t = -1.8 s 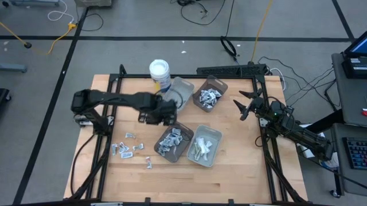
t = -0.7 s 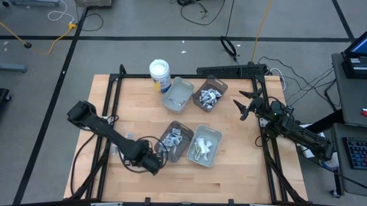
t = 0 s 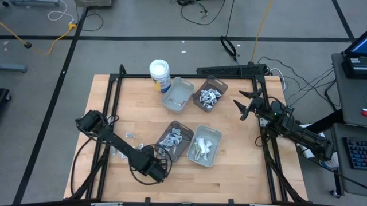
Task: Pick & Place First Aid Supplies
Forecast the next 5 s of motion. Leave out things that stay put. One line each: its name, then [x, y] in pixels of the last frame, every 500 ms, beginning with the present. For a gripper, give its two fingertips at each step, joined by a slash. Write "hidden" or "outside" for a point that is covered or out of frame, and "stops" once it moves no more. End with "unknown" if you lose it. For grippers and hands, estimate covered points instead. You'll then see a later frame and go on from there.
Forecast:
robot's left gripper: [145, 166]/[154, 166] [146, 169]/[147, 169] [146, 170]/[147, 170] [143, 172]/[147, 171] [144, 169]/[150, 168] [147, 166]/[151, 166] [149, 166]/[149, 166] [145, 168]/[145, 168] [142, 161]/[142, 161] [152, 144]/[152, 144] [161, 114]/[161, 114]

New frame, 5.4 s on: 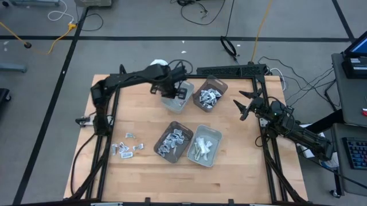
robot's left gripper: [171, 98]/[171, 98] [176, 97]/[177, 97] [174, 97]/[179, 98] [175, 96]/[181, 99] [164, 109]/[168, 115] [144, 129]/[146, 136] [135, 141]/[137, 148] [135, 144]/[138, 151] [134, 145]/[136, 150] [135, 148]/[135, 148] [133, 141]/[133, 142]

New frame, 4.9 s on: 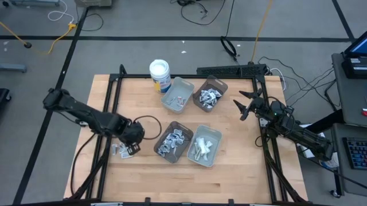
robot's left gripper: [133, 143]/[133, 143] [140, 133]/[140, 133] [162, 112]/[162, 112] [172, 99]/[172, 99] [176, 101]/[176, 101] [174, 100]/[178, 102] [173, 98]/[180, 104] [170, 99]/[172, 107] [154, 114]/[153, 125] [136, 123]/[134, 134] [135, 124]/[138, 134]

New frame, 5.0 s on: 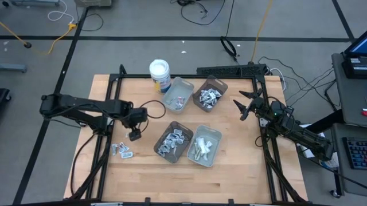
small white packet: [130, 136] [130, 136] [130, 136] [131, 136] [131, 138] [131, 141] [138, 134] [150, 120] [160, 111] [170, 103] [174, 99]
robot's left gripper: [135, 124]/[138, 134] [130, 129]/[139, 134] [126, 135]/[137, 134] [126, 137]/[135, 136] [129, 137]/[131, 136] [134, 139]/[134, 139] [139, 133]/[139, 133] [152, 117]/[152, 117] [166, 102]/[166, 102] [174, 95]/[175, 95] [174, 93]/[178, 95]

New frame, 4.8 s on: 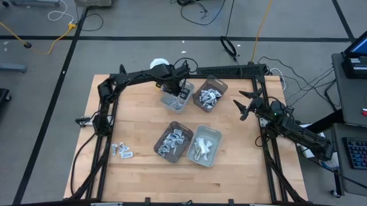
robot's left gripper: [175, 93]/[177, 94] [174, 93]/[179, 97] [163, 105]/[167, 110] [147, 123]/[151, 128] [127, 139]/[130, 146] [124, 148]/[125, 154] [126, 152]/[128, 159] [129, 154]/[130, 160] [130, 157]/[130, 157] [130, 152]/[130, 152] [134, 142]/[134, 142]

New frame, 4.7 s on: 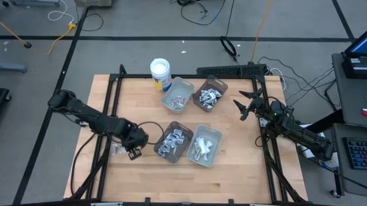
flat white rectangular packet: hidden hidden [144, 126] [164, 107] [174, 100] [177, 101] [181, 102] stops
robot's left gripper: [131, 149]/[131, 149] [139, 137]/[139, 137] [146, 124]/[146, 125] [164, 108]/[164, 108] [173, 97]/[173, 97] [177, 97]/[178, 98] [169, 94]/[177, 97] [155, 109]/[164, 109] [138, 129]/[147, 127] [123, 143]/[132, 140] [120, 148]/[129, 146]

